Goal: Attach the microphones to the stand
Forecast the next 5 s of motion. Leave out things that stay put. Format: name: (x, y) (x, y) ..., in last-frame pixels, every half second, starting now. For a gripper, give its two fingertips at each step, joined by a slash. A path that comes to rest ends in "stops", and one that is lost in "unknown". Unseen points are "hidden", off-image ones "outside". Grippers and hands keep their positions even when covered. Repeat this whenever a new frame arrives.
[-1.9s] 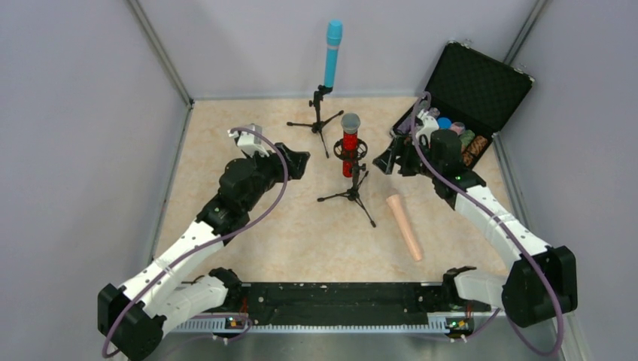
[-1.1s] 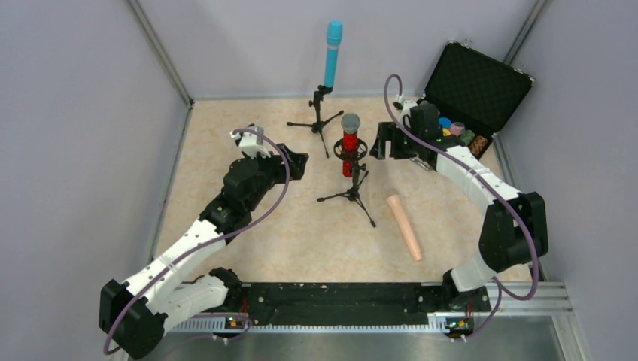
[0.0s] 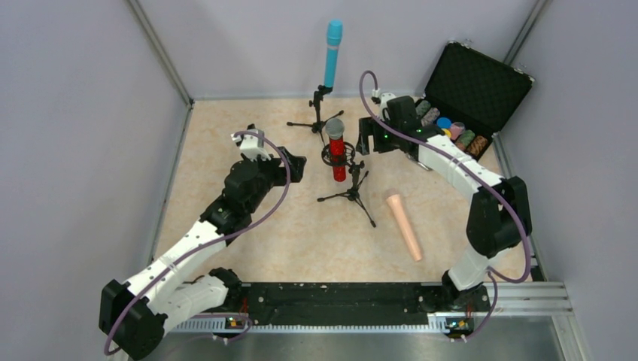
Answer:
red microphone: (337, 149) (337, 149) (337, 149) (337, 149) (337, 149) (337, 148) (338, 143) (337, 122) (341, 103) (350, 85) (359, 67)
black tripod stand with shock mount: (350, 182) (350, 182) (350, 182) (350, 182) (350, 182) (350, 182) (350, 178) (347, 164) (349, 149) (356, 133) (364, 117)
robot's left gripper: (281, 159)/(304, 158) (281, 162)/(304, 160) (285, 164)/(307, 163) (287, 167)/(309, 165) (288, 170)/(310, 168) stops
robot's right gripper: (356, 149)/(377, 144) (374, 142)/(396, 138) (369, 148)/(388, 139) (353, 157)/(367, 145) (344, 173)/(361, 159) (345, 170)/(352, 164) (345, 166)/(352, 161) (341, 147)/(349, 142) (344, 122)/(353, 117) (350, 92)/(361, 88) (360, 81)/(371, 79)

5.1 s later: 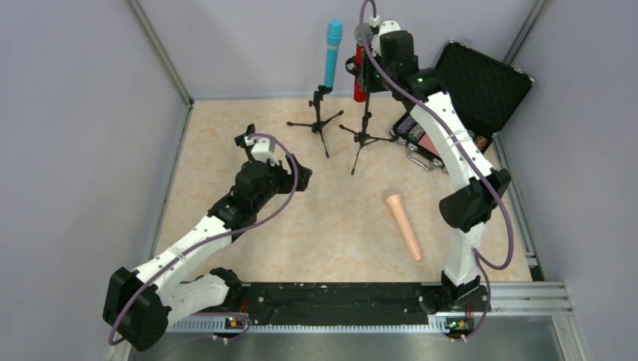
red microphone: (362, 62) (368, 74) (375, 75) (376, 87) (372, 106) (369, 117) stops
black tripod stand with shock mount: (366, 113) (370, 123) (373, 123) (373, 129) (372, 136) stops
robot's left gripper: (288, 172)/(310, 171) (288, 172)/(311, 171) (288, 172)/(311, 171) (289, 172)/(311, 171) (289, 173)/(312, 171) (290, 173)/(312, 172) (299, 162)/(324, 163) (303, 131)/(325, 133) (250, 107)/(266, 100) (207, 115)/(236, 111) (201, 136)/(232, 134)
robot's right gripper: (361, 80)/(372, 79) (365, 90)/(375, 89) (371, 88)/(382, 88) (373, 102)/(384, 103) (366, 106)/(386, 106) (365, 100)/(391, 100) (370, 114)/(394, 114) (377, 122)/(396, 124) (374, 137)/(389, 140) stops

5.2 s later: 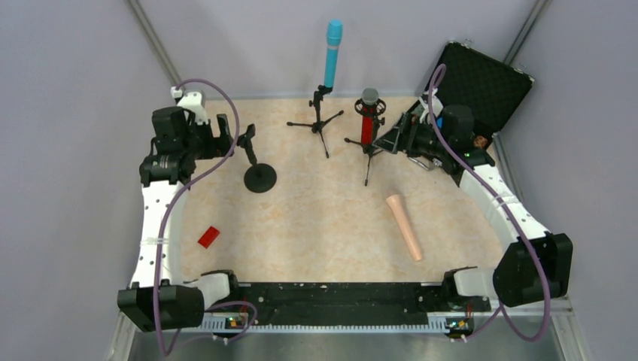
black round-base microphone stand: (256, 163) (256, 163) (256, 163) (256, 163) (257, 161) (268, 164) (286, 172) (303, 181) (313, 187) (316, 192) (315, 193)
robot's left gripper: (201, 143)/(232, 141) (212, 141)/(242, 142) (236, 138)/(264, 141) (232, 135)/(260, 140) (246, 139)/(260, 142) (256, 140)/(269, 144) (280, 143)/(292, 151) (300, 152)/(309, 163) (310, 157)/(318, 170) (316, 168)/(320, 181) (316, 168)/(321, 182)
robot's right gripper: (374, 142)/(390, 144) (375, 142)/(391, 144) (376, 144)/(393, 145) (376, 145)/(393, 146) (376, 145)/(393, 147) (377, 146)/(394, 147) (377, 148)/(395, 150) (379, 153)/(397, 154) (380, 156)/(398, 157) (381, 160)/(400, 160) (382, 164)/(402, 165)

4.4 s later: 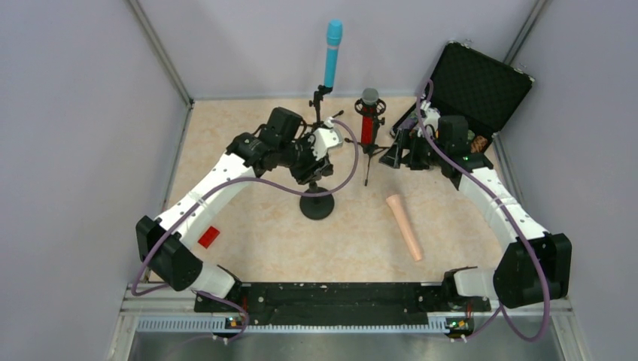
robot's left gripper: (315, 164)/(320, 178) (317, 169)/(321, 183) (313, 151)/(326, 176) (316, 139)/(333, 166) (310, 124)/(331, 146) (265, 118)/(283, 118) (255, 136)/(276, 134) (256, 148)/(278, 147) stops
robot's right gripper: (381, 160)/(400, 160) (382, 163)/(401, 164) (384, 169)/(404, 170) (385, 176)/(406, 176) (386, 181)/(408, 182) (389, 183)/(411, 185) (394, 191)/(419, 194) (395, 202)/(420, 205) (392, 220)/(411, 219) (395, 212)/(403, 212) (390, 205)/(412, 204)

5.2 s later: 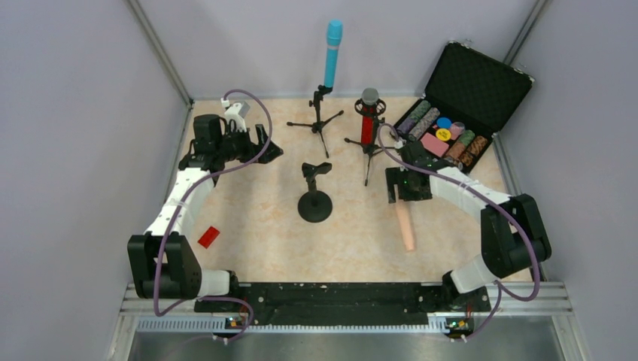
peach microphone: (404, 214) (402, 214) (399, 213) (392, 196) (388, 162) (377, 162) (372, 158) (370, 154) stops
robot's left gripper: (261, 149)/(282, 151) (261, 149)/(282, 151) (260, 149)/(281, 150) (255, 134)/(277, 140) (259, 130)/(279, 136) (260, 132)/(280, 136) (269, 140)/(286, 149) (269, 139)/(286, 147) (261, 133)/(278, 139) (265, 138)/(283, 142) (287, 143)/(304, 159)
robot's right gripper: (391, 201)/(413, 199) (394, 207)/(401, 206) (391, 208)/(399, 206) (382, 185)/(390, 183) (378, 154)/(386, 150) (367, 157)/(373, 152) (365, 147)/(369, 143) (360, 145)/(364, 141) stops

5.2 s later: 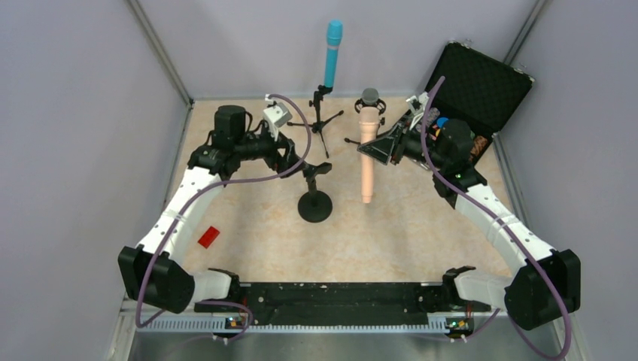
peach microphone: (368, 153) (366, 147) (359, 143) (353, 136) (347, 138) (339, 141) (331, 141) stops
robot's left gripper: (293, 145)/(308, 164) (305, 154)/(317, 177) (308, 161)/(317, 185) (308, 161)/(317, 186) (308, 155)/(318, 181) (314, 167)/(316, 174) (314, 166)/(316, 176) (312, 162)/(317, 179) (308, 156)/(317, 184) (297, 148)/(312, 175) (292, 166)/(309, 189)
robot's right gripper: (359, 145)/(363, 142) (358, 139)/(361, 135) (350, 138)/(354, 132) (343, 135)/(346, 127) (338, 137)/(341, 129) (330, 142)/(333, 134) (321, 144)/(324, 135) (322, 144)/(325, 135) (319, 149)/(326, 133) (322, 154)/(332, 130) (327, 160)/(339, 136)

